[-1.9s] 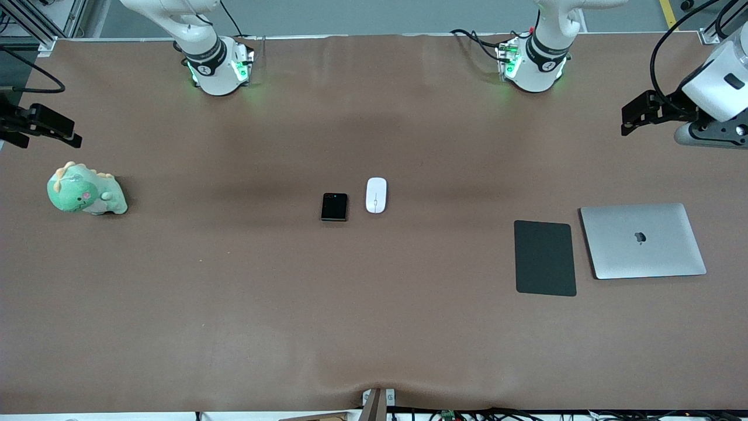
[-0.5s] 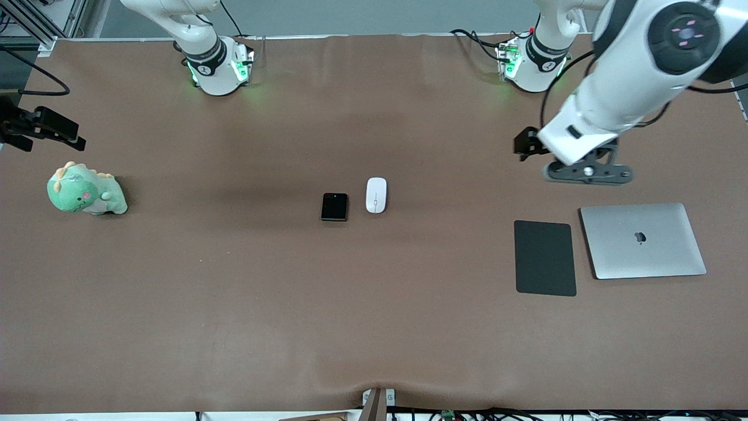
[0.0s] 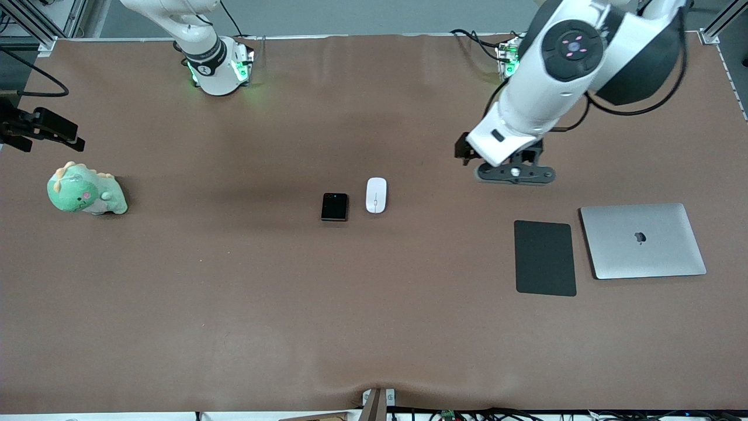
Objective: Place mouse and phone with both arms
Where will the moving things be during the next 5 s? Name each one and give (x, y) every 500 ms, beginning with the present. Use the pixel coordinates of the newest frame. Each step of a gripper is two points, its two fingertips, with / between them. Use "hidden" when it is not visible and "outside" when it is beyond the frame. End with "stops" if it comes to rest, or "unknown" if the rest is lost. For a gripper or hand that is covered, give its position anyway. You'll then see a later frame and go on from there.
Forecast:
robot's left gripper: (465, 162)/(508, 164) (415, 168)/(454, 169) (379, 174)/(415, 174) (367, 188)/(399, 187) (361, 191)/(391, 190) (360, 194)/(389, 192) (360, 196)/(389, 194) (365, 199)/(390, 198) (369, 199)/(387, 198) (383, 201)/(403, 198) (426, 216)/(449, 210)
robot's right gripper: (33, 147)/(81, 146) (33, 148)/(81, 147) (33, 149)/(81, 148) (34, 151)/(82, 150) (56, 168)/(100, 168) (70, 176)/(114, 175) (101, 186)/(143, 183) (134, 193)/(173, 187) (178, 207)/(212, 201) (232, 206)/(264, 203) (284, 200)/(314, 202)

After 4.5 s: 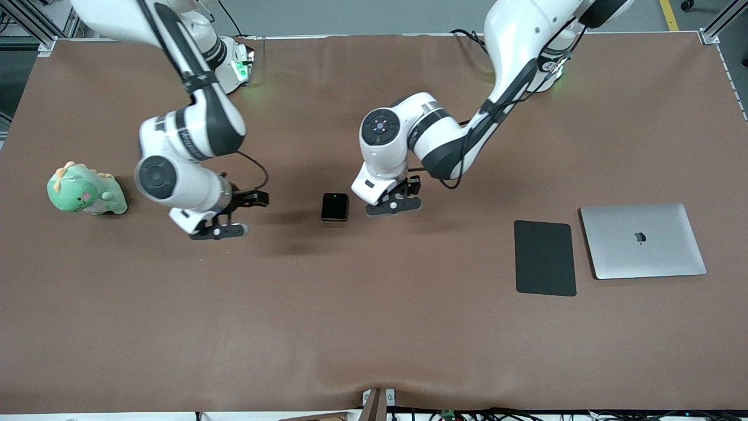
white computer mouse: hidden hidden hidden (515, 220) (544, 225) (558, 232) (550, 243) (543, 253) (540, 258) stops
small black phone: (334, 207) (334, 207) (334, 207) (334, 207) (333, 206) (316, 207) (279, 209) (242, 212) (212, 212) (187, 210) (180, 209)
robot's left gripper: (383, 201)/(403, 198) (426, 216)/(449, 210) (469, 224)/(493, 218) (510, 234)/(535, 228) (537, 239)/(563, 235) (554, 247)/(577, 246) (535, 253)/(555, 254) (531, 260)/(551, 261) (528, 265)/(548, 266) (528, 268)/(560, 270) (560, 257)/(597, 258)
robot's right gripper: (232, 206)/(264, 203) (284, 200)/(314, 202) (312, 199)/(341, 203) (318, 202)/(346, 206) (324, 203)/(347, 207) (313, 201)/(337, 206) (274, 201)/(297, 205) (230, 207)/(253, 208) (190, 211)/(213, 211) (171, 207)/(193, 209) (170, 204)/(191, 207)

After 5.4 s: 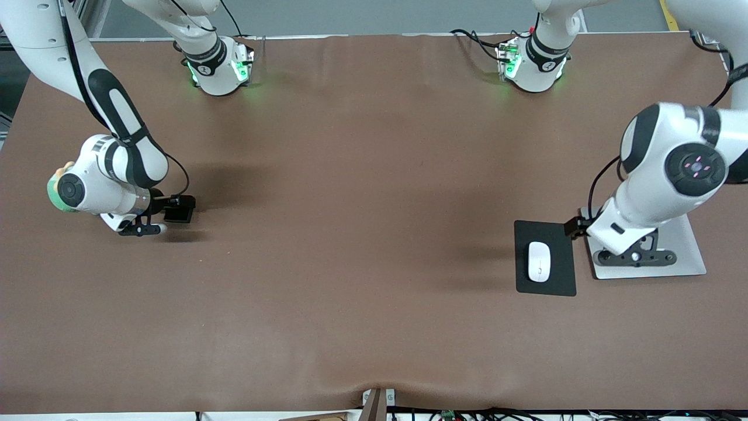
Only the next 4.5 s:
robot's left gripper: (575, 237)/(617, 236) (585, 197)/(630, 196) (597, 181)/(644, 179) (623, 151)/(674, 151) (629, 130)/(682, 130) (650, 119)/(704, 123) (643, 133)/(695, 137) (642, 140)/(694, 144) (637, 148)/(688, 152) (634, 149)/(685, 153)
robot's right gripper: (166, 206)/(192, 204) (129, 215)/(157, 210) (79, 227)/(114, 220) (25, 224)/(67, 223) (3, 195)/(52, 191) (10, 144)/(61, 144) (42, 118)/(91, 116) (29, 130)/(81, 124) stops

